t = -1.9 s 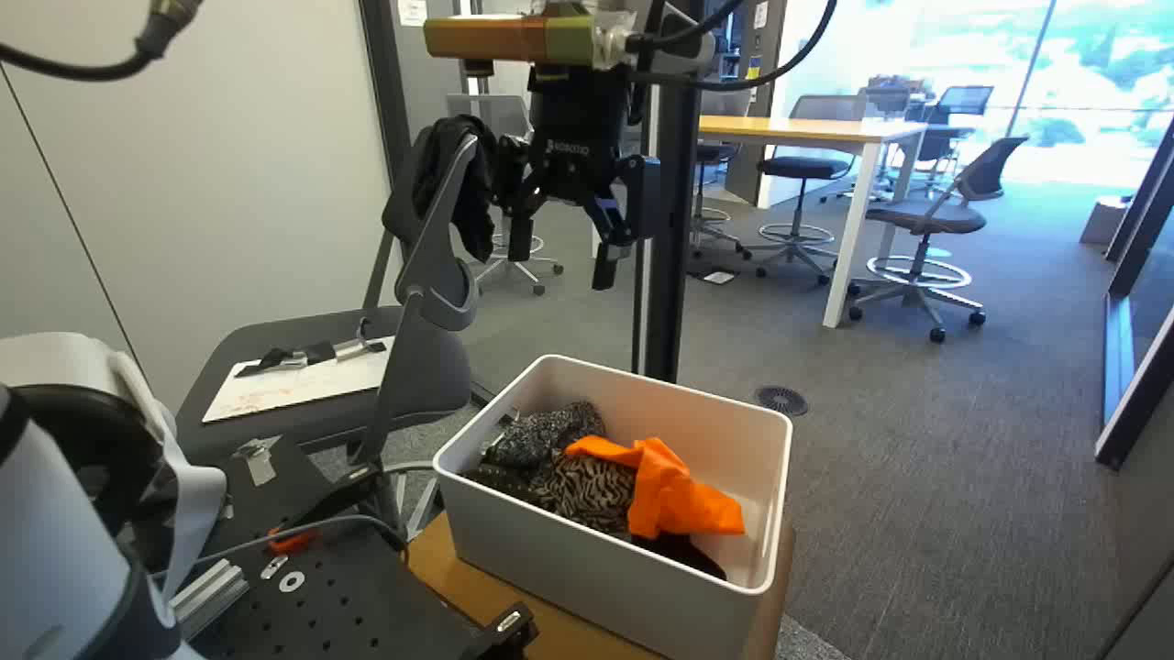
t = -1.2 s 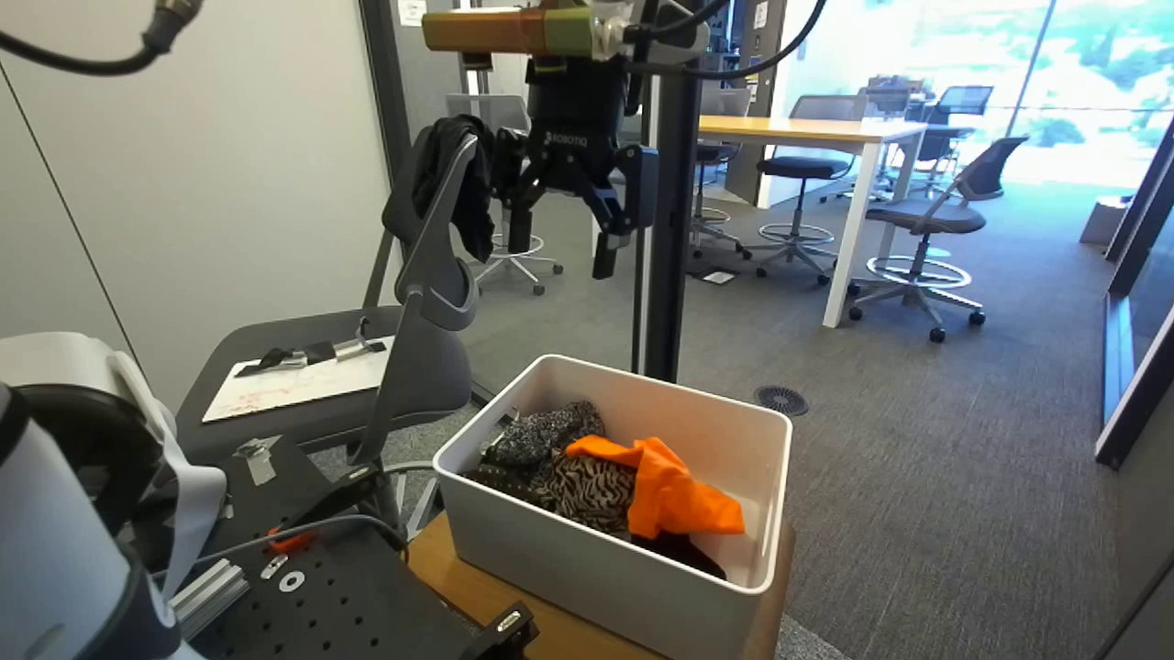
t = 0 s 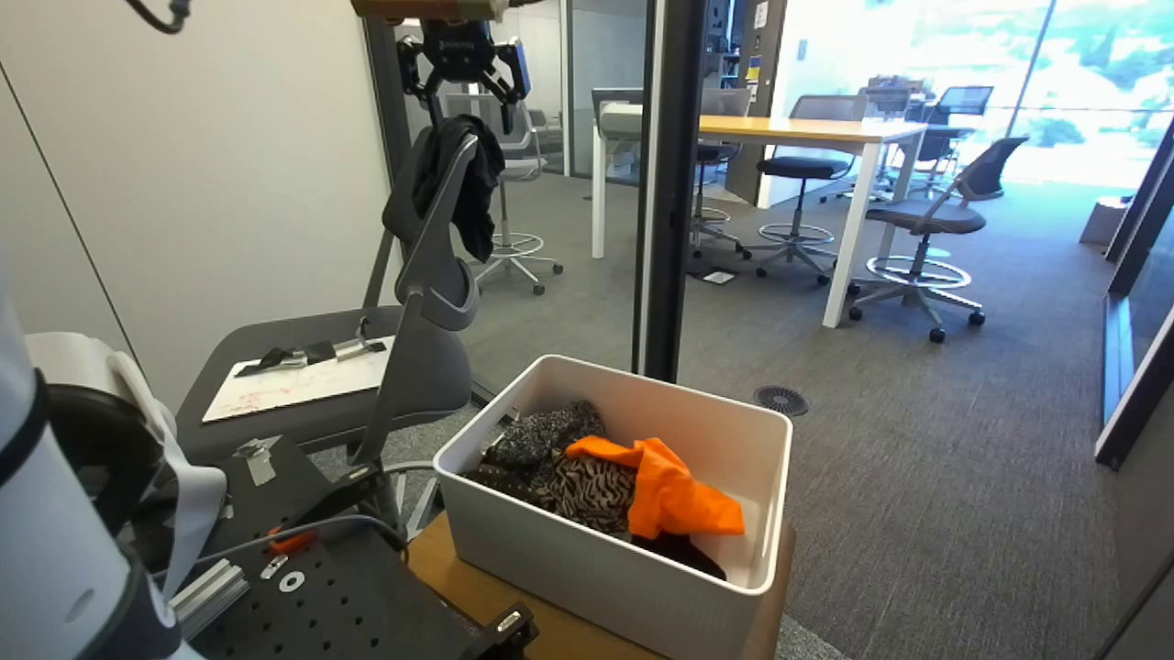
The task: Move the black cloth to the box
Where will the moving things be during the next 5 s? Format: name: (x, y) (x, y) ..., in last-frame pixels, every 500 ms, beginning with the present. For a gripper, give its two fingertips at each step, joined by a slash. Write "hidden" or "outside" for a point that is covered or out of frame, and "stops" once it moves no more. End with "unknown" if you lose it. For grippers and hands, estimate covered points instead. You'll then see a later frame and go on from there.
black cloth: (457, 180) (457, 180) (457, 180) (458, 180) (464, 182) (474, 184) (482, 186) stops
gripper: (506, 133)/(442, 131) (498, 161)/(439, 151) (481, 170)/(426, 157) (464, 180)/(443, 174) (460, 183)/(448, 178) (448, 189)/(435, 184) (411, 198)/(399, 192) (363, 208)/(351, 200) (337, 213)/(325, 204) (322, 216)/(311, 206) (343, 212)/(302, 180)

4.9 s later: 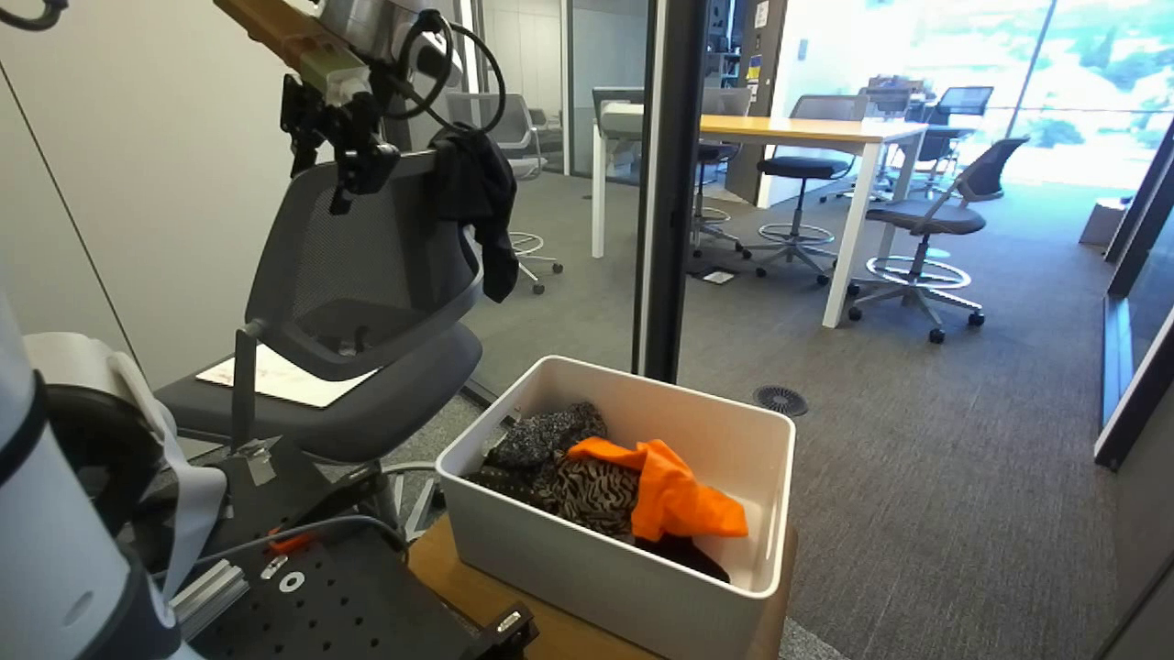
black cloth: (477, 194) (480, 191) (483, 187) (484, 184) (482, 182) (482, 179) (480, 178) (479, 176) (478, 179) (484, 163) (497, 97)
gripper: (338, 214)/(302, 185) (423, 170)/(357, 147) (461, 80)/(394, 84) (461, 86)/(403, 96) (461, 124)/(408, 130) (467, 115)/(419, 124) (483, 112)/(437, 126) (495, 137)/(455, 150) (483, 139)/(461, 146) (483, 133)/(466, 138) (501, 33)/(495, 35)

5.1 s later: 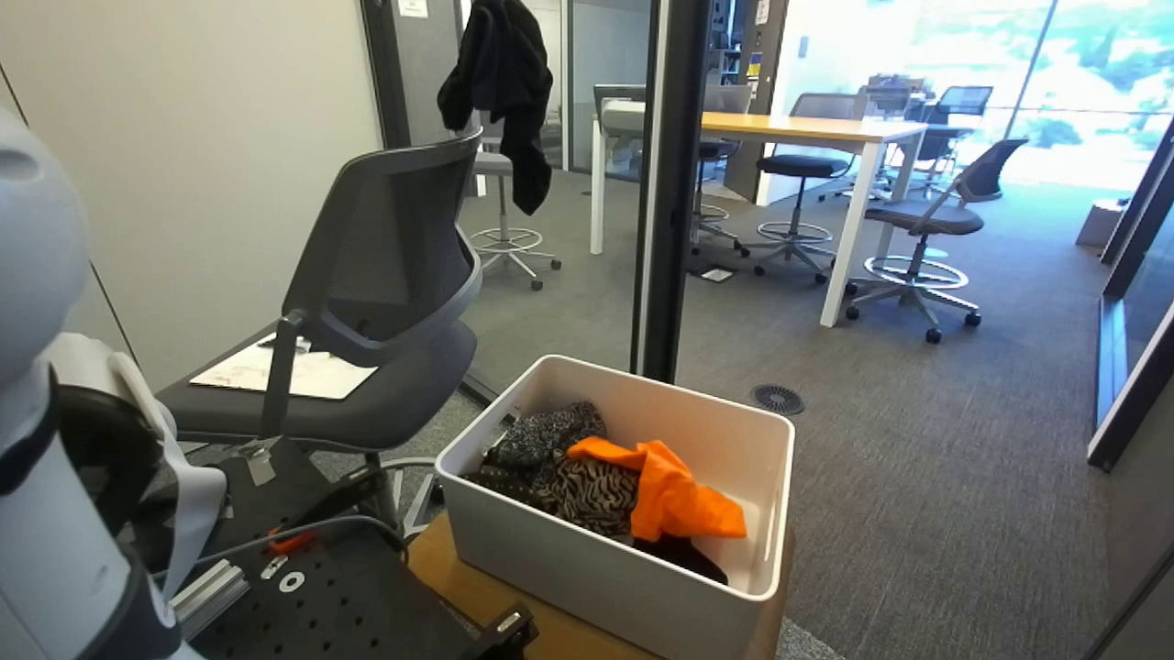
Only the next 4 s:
black cloth: (501, 84) (537, 67) (565, 163) (575, 276) (558, 361) (552, 434) (556, 481) stops
gripper: (505, 19)/(499, 22) outside (586, 60)/(579, 62) (596, 217)/(590, 216) (583, 310)/(578, 306) (562, 344)/(556, 337) (572, 350)/(549, 321) (590, 297)/(544, 267) (537, 148)/(461, 138)

